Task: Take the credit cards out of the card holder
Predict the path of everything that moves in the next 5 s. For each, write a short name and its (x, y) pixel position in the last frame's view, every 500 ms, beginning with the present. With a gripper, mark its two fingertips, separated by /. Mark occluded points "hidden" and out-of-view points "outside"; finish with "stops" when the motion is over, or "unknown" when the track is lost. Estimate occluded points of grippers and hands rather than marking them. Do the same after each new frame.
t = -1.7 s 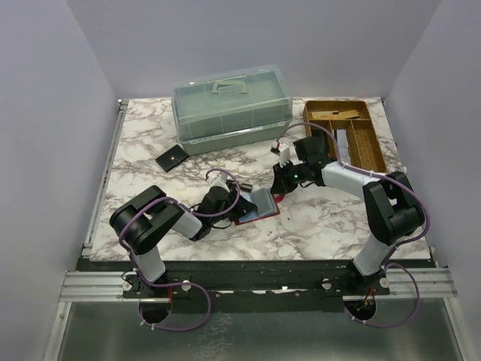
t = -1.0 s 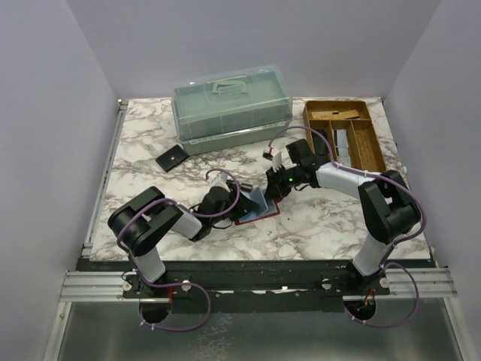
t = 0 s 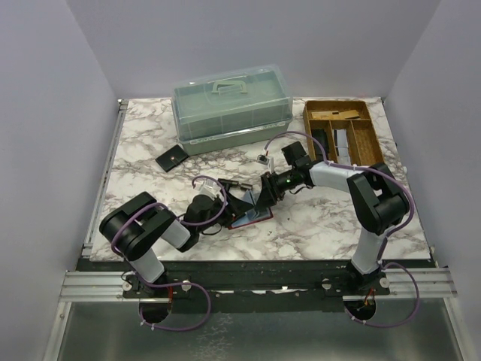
robot's left gripper: (244, 212)/(252, 205) (243, 212)/(250, 204) (242, 212)/(249, 204) (242, 212)/(249, 203) (242, 210)/(251, 200) (241, 209)/(246, 202) (240, 208)/(244, 203) (240, 208)/(243, 204) (239, 211)/(240, 210) stops

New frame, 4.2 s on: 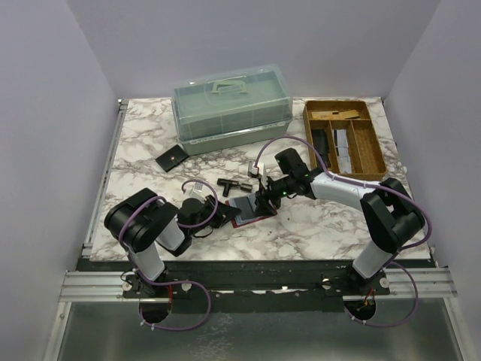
red card holder: (252, 209) (252, 209) (252, 209) (252, 209) (254, 209) (255, 209) (255, 208) (254, 206) (256, 200) (257, 194) (259, 193)
black credit card: (243, 208) (244, 207) (245, 207) (245, 207) (246, 208) (246, 208) (246, 208) (244, 207) (246, 200) (248, 196) (250, 195)
robot's left gripper: (239, 210)/(240, 209) (240, 209)/(240, 209) (240, 209)/(241, 208) (241, 208)/(242, 208) (244, 207)/(244, 207) (244, 207)/(244, 207) (244, 206)/(244, 206) (241, 207)/(241, 207) (241, 209)/(241, 209) (242, 209)/(242, 209) (238, 191)/(241, 190)
robot's right gripper: (253, 215)/(255, 204) (253, 215)/(254, 203) (252, 215)/(254, 203) (252, 215)/(255, 203) (250, 219)/(253, 204) (249, 218)/(253, 203) (250, 215)/(253, 202) (250, 214)/(254, 200) (255, 207)/(261, 194) (266, 198)/(274, 187) (273, 181)/(279, 173)

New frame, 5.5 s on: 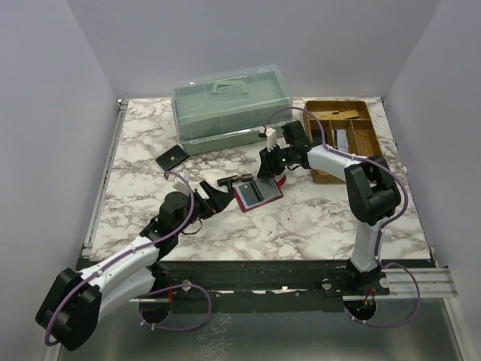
red card holder: (259, 193) (259, 193) (265, 214) stops
black credit card: (250, 195) (250, 195) (255, 214) stops
robot's left gripper: (220, 200)/(233, 195) (224, 209)/(236, 204) (235, 212)/(244, 209) (242, 215)/(247, 212) (244, 213)/(248, 211) (244, 213)/(248, 211) (244, 214)/(248, 211) (244, 214)/(248, 211) (244, 214)/(248, 212) (247, 211)/(251, 209) (249, 210)/(252, 208)
robot's right gripper: (257, 177)/(260, 174) (258, 177)/(261, 174) (265, 194)/(269, 190) (259, 200)/(261, 196) (260, 206)/(261, 205) stops

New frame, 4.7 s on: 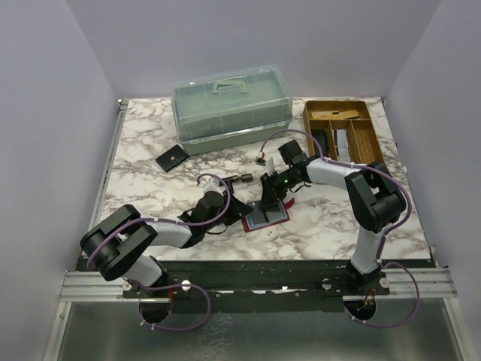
robot's right gripper: (259, 207)/(261, 206) (260, 208)/(261, 207) (259, 207)/(261, 205) (263, 204)/(263, 204) (263, 202)/(264, 202) (263, 202)/(264, 202) (263, 202)/(264, 202) (264, 203)/(264, 202) (266, 197)/(267, 197) (267, 200)/(268, 199) (271, 198)/(272, 197)

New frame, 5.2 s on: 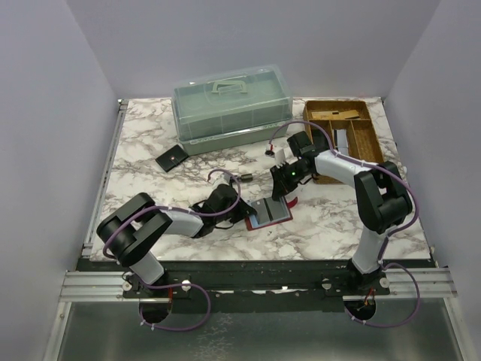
black credit card: (262, 211) (259, 212) (262, 212) (264, 211) (264, 211) (264, 211) (264, 212) (264, 212) (267, 210) (281, 193) (310, 154)
robot's left gripper: (254, 210)/(254, 210) (252, 212)/(252, 212) (259, 212)/(259, 212) (260, 211)/(260, 211) (259, 211)/(259, 211) (258, 211)/(258, 211) (257, 212)/(257, 212) (257, 212)/(257, 212) (255, 213)/(255, 213) (247, 216)/(247, 216) (227, 207)/(242, 201)
robot's right gripper: (273, 197)/(274, 196) (273, 197)/(274, 196) (272, 197)/(273, 196) (270, 199)/(271, 198) (272, 201)/(274, 199) (268, 204)/(271, 203) (266, 204)/(271, 203) (267, 206)/(268, 205) (273, 202)/(273, 202) (280, 188)/(280, 188) (327, 147)/(327, 147)

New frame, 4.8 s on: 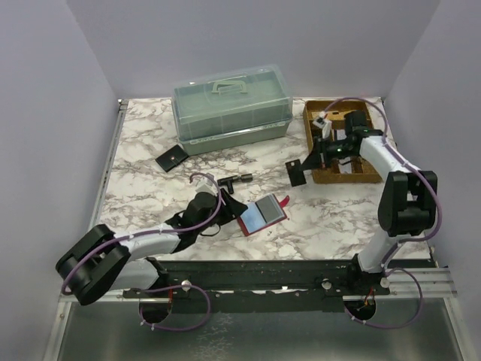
red card holder: (261, 214) (260, 214) (260, 214) (260, 214) (260, 214) (260, 214) (260, 214) (260, 214) (268, 203) (284, 179) (286, 173)
black credit card: (295, 173) (332, 126) (328, 136) (321, 143) (320, 143) (320, 143) (320, 143) (320, 143) (320, 143) hidden hidden
robot's left gripper: (239, 209)/(246, 206) (215, 207)/(230, 200) (210, 214)/(225, 207) (210, 208)/(227, 202) (211, 198)/(231, 193) (195, 178)/(219, 175) (193, 182)/(217, 183) (186, 177)/(211, 178) (182, 176)/(208, 177) (181, 176)/(206, 176) (170, 178)/(194, 175)
robot's right gripper: (300, 168)/(300, 168) (338, 124)/(338, 124) (333, 133)/(333, 133) (324, 135)/(333, 134) (320, 153)/(327, 148) (309, 183)/(313, 172) (285, 206)/(294, 193) (284, 199)/(289, 194) (286, 184)/(287, 183) (295, 151)/(295, 151) (289, 148)/(305, 134)

